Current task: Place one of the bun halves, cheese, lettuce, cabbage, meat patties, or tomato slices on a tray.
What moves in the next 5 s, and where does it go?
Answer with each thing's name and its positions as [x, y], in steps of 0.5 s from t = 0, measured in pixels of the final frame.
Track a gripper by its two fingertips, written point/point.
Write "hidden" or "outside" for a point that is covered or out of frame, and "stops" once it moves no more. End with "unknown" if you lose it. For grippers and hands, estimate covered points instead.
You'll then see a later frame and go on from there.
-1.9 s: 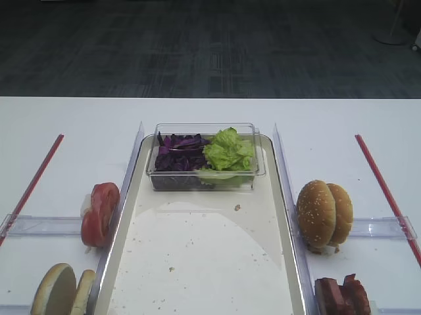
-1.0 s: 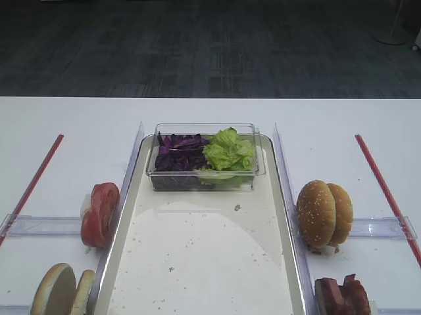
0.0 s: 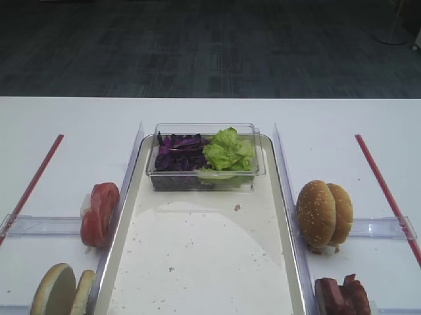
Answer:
robot's left gripper: outside outside outside outside outside outside/[22, 285] outside outside [59, 306]/outside [68, 296]/[113, 310] [73, 297]/[117, 309]

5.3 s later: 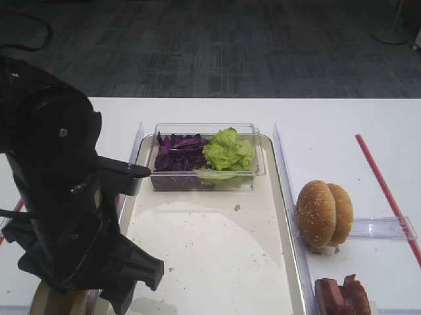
pale plain bun half: [82, 300] [82, 300] [82, 300] [82, 300] [82, 300] [82, 300] [80, 301] [75, 302] [70, 302] [71, 298] [97, 275]
robot's left gripper: [73, 295]/[115, 308] [79, 289]/[117, 301] [71, 295]/[111, 306] [74, 300]/[111, 308] [72, 302]/[106, 309] [69, 301]/[102, 309] [71, 307]/[103, 314] [73, 309]/[93, 314] [72, 307]/[76, 309] [71, 305]/[75, 306] [88, 277]/[91, 278]

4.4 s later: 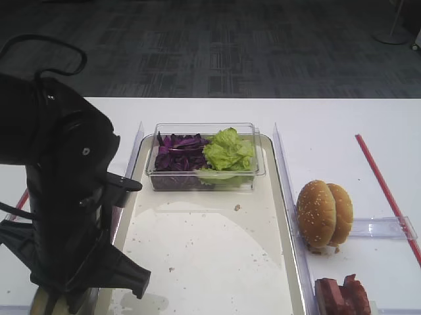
pale plain bun half: [66, 303] [92, 280] [118, 257] [125, 258] [141, 255] [169, 247] [187, 247] [192, 251] [197, 255] stops
robot's left gripper: [70, 308]/[74, 309] [81, 286]/[85, 287] [120, 246]/[123, 246] [127, 248]/[130, 249] [138, 254]/[141, 255] [173, 232]/[175, 232] [192, 238]/[194, 237] [191, 240]/[193, 240] [198, 254]/[199, 253] [195, 256]/[196, 256] [194, 257]/[196, 256]

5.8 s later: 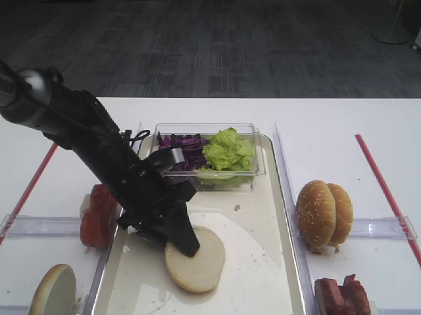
pale plain bun half: [195, 259] [199, 263] [203, 265] stops
robot's left gripper: [190, 258]/[197, 256] [188, 259]/[200, 255] [183, 241]/[199, 238] [175, 215]/[191, 213] [173, 216]/[190, 214] [169, 203]/[188, 201] [123, 167]/[147, 170] [75, 139]/[107, 145] [36, 133]/[69, 136] outside/[32, 132] [2, 132]/[37, 132]

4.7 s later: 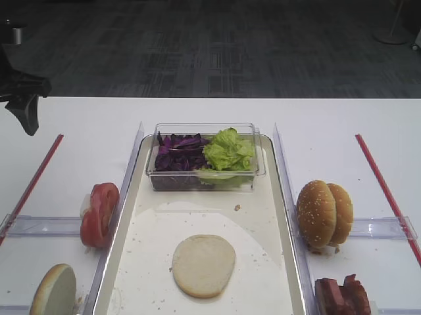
robot's left gripper: outside/[30, 132] [5, 131]/[39, 132] outside/[23, 108] outside outside outside outside outside outside outside outside

